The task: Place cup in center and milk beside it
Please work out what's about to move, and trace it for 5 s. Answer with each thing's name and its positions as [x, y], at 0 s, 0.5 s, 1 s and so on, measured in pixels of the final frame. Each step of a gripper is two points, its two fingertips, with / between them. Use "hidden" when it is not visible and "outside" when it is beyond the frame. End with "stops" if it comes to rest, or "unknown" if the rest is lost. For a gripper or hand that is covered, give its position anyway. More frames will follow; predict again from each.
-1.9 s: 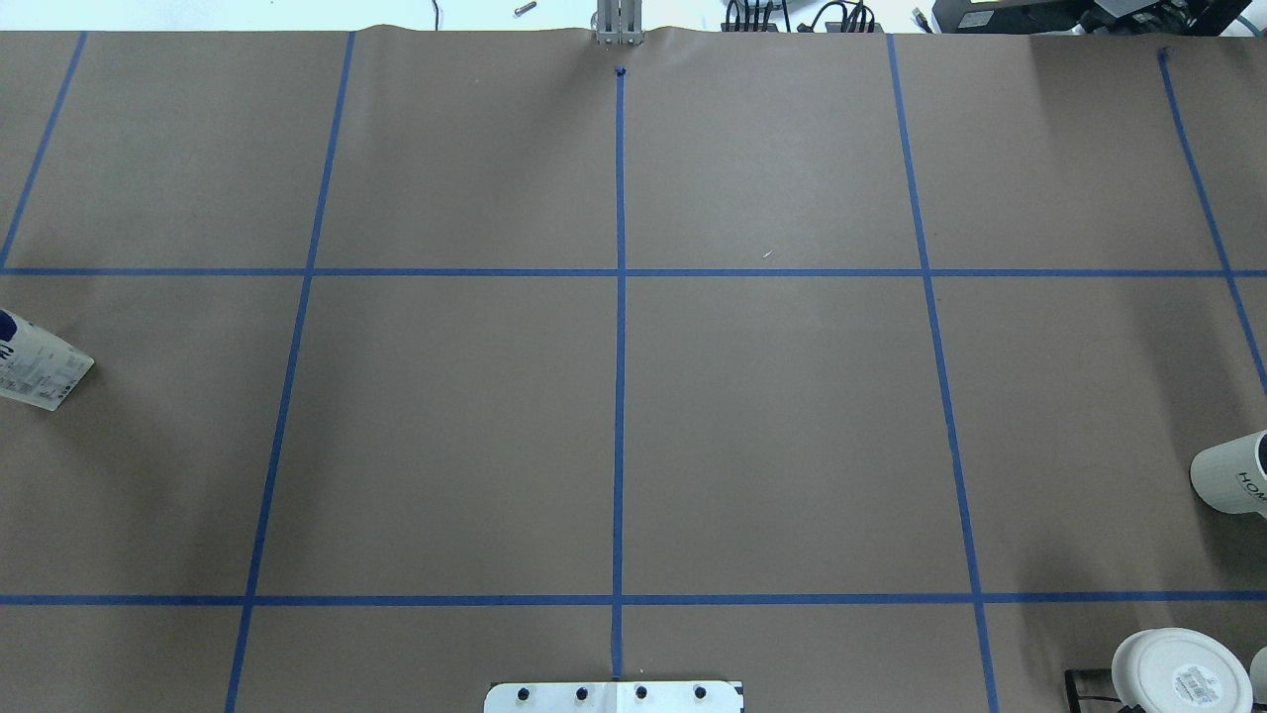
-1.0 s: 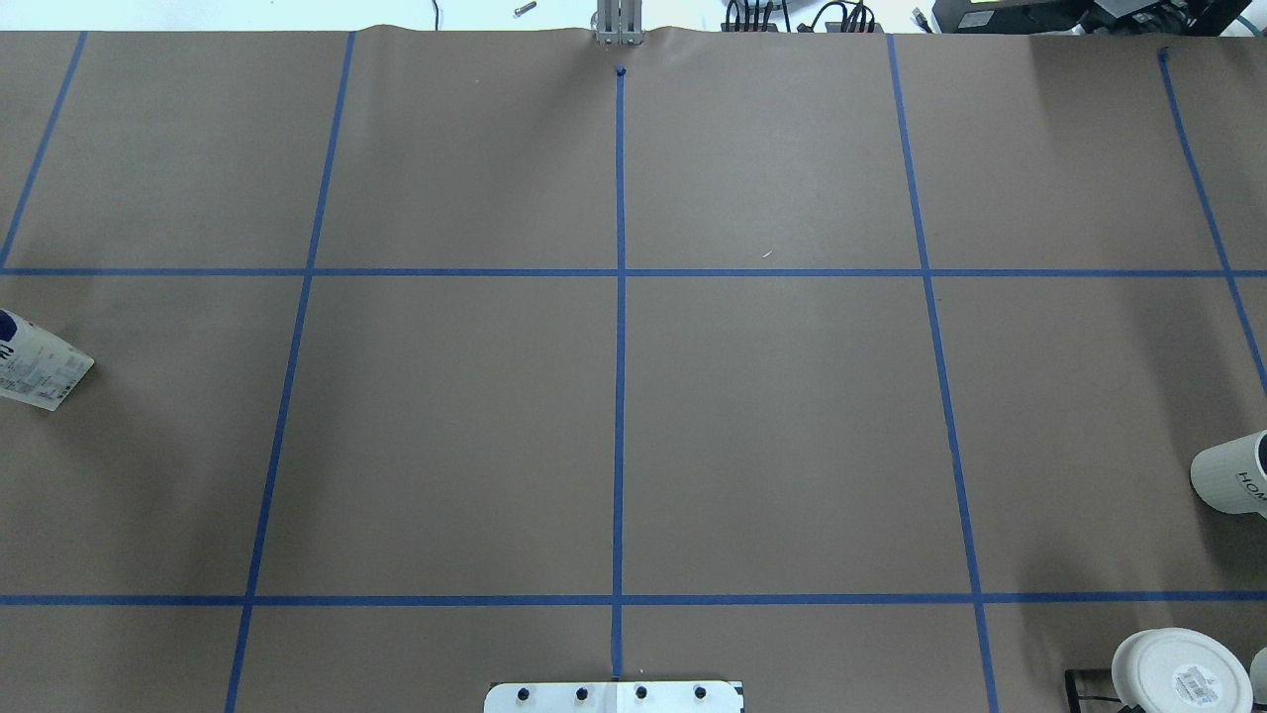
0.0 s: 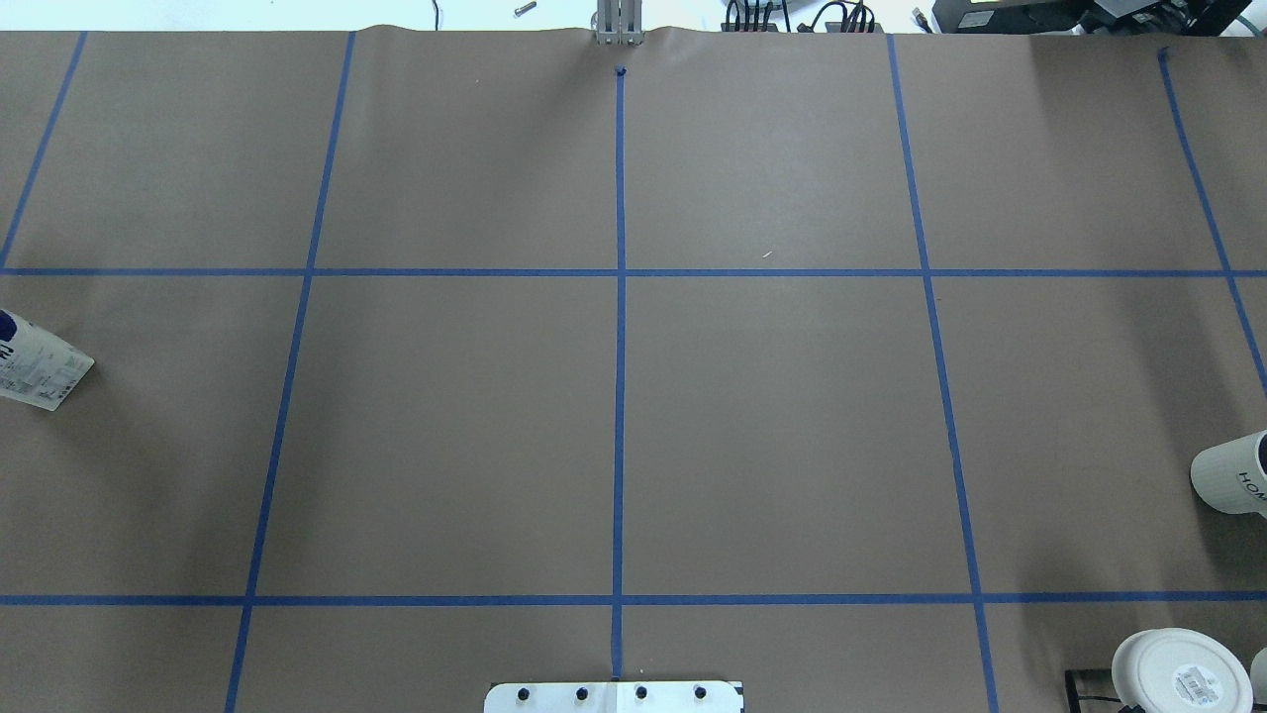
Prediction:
white mug: [1235, 475] [1235, 475] [1235, 475] [1235, 475] [1235, 475] [1235, 475] [1235, 475] [1235, 475] [1236, 473] [1237, 467] [1151, 395]

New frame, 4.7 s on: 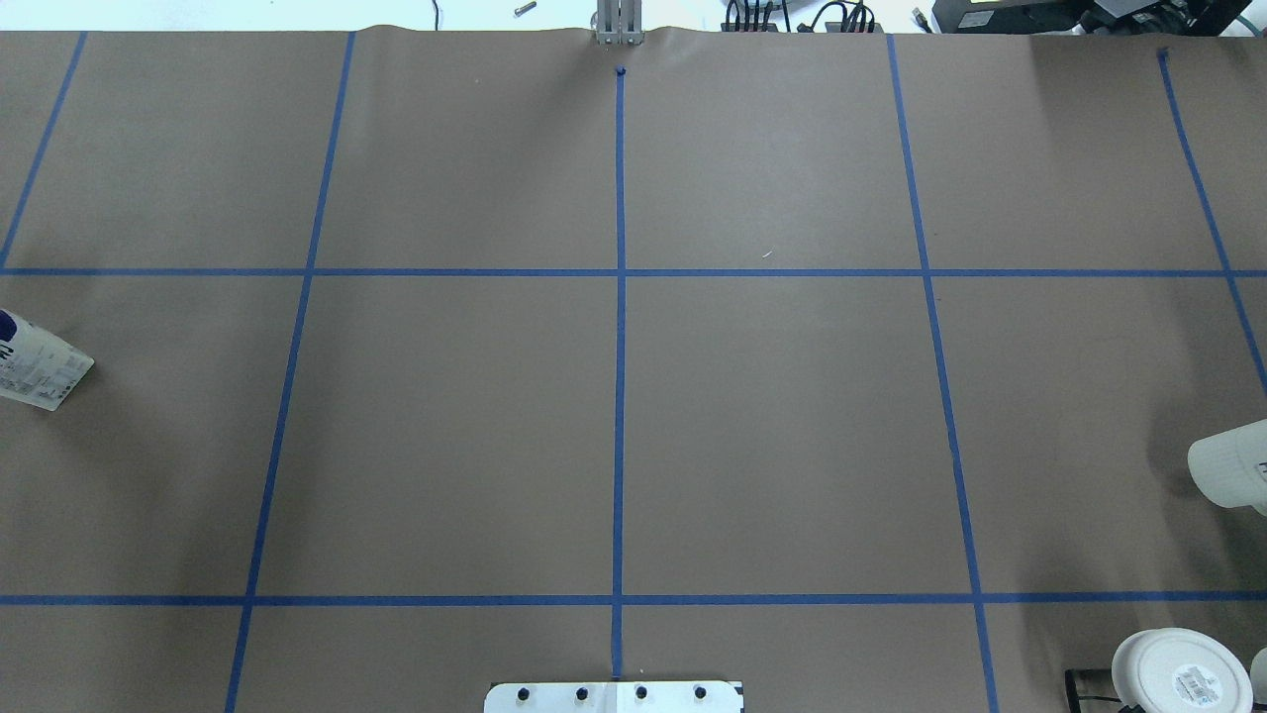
white mug: [1237, 465] [1099, 352] [960, 239] [796, 213] [690, 255] [657, 272] stops
robot's right gripper: outside [1256, 350]/[1258, 350] [1058, 199]/[1061, 199] [826, 209]/[830, 209] [718, 248]/[721, 247] [690, 261]/[693, 261] [649, 238]/[694, 233] [653, 182]/[728, 182] [725, 154]/[803, 158] [756, 154]/[835, 158] [757, 154]/[835, 159]

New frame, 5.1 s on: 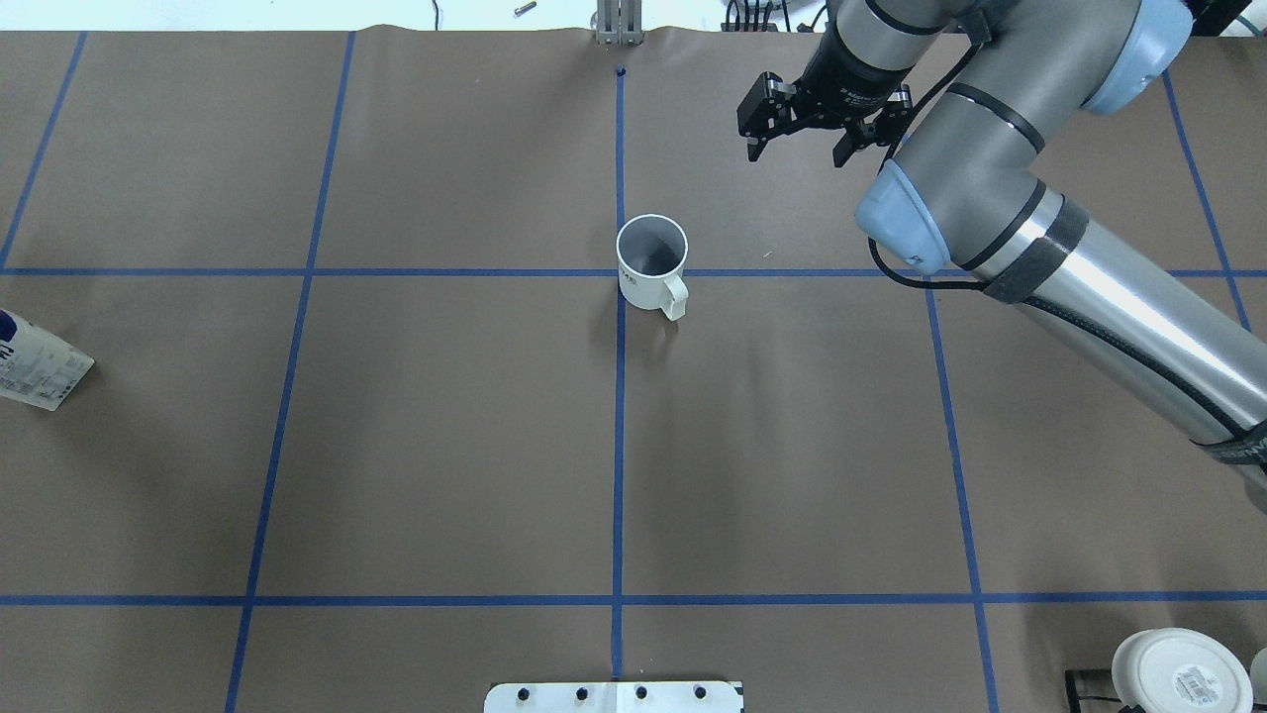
blue and white milk carton: [28, 358] [28, 358] [28, 359] [43, 344] [84, 257] [276, 214] [484, 190] [541, 221] [560, 232] [572, 233] [582, 234]
robot's left gripper: outside outside outside outside [1, 214]/[43, 228] [243, 141]/[286, 142] [458, 149]/[499, 145] [513, 189]/[553, 187] [534, 201]/[573, 199] [530, 200]/[599, 194] [434, 112]/[520, 98]
robot's right gripper: [756, 155]/[835, 160] [751, 164]/[829, 169] [748, 170]/[826, 174] [747, 170]/[825, 174] [754, 173]/[831, 177] [797, 188]/[875, 192] [848, 188]/[925, 189] [869, 188]/[946, 187] [872, 187]/[949, 186] [878, 184]/[954, 184] [914, 173]/[991, 179]

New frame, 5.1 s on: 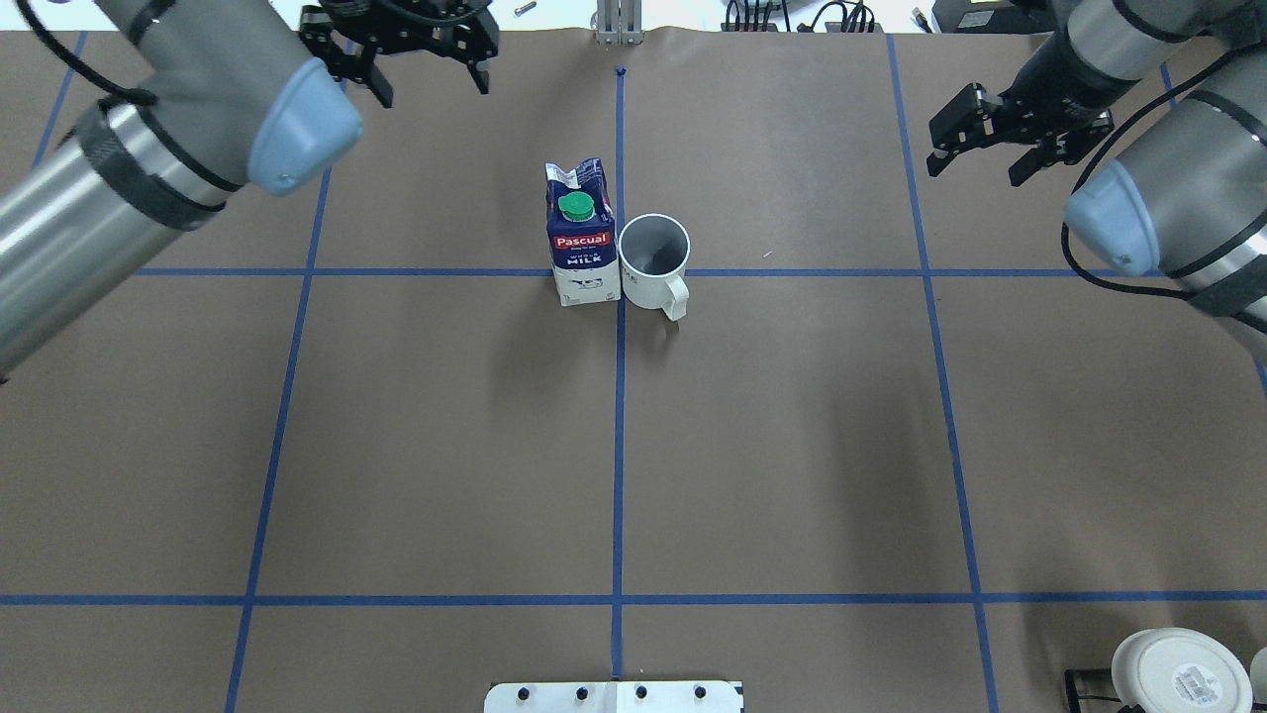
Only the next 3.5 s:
robot's left gripper: [388, 103]/[476, 91] [73, 140]/[173, 137] outside outside outside outside stops
robot's right gripper: [936, 169]/[1013, 177] [1141, 143]/[1223, 135] outside outside outside outside stops

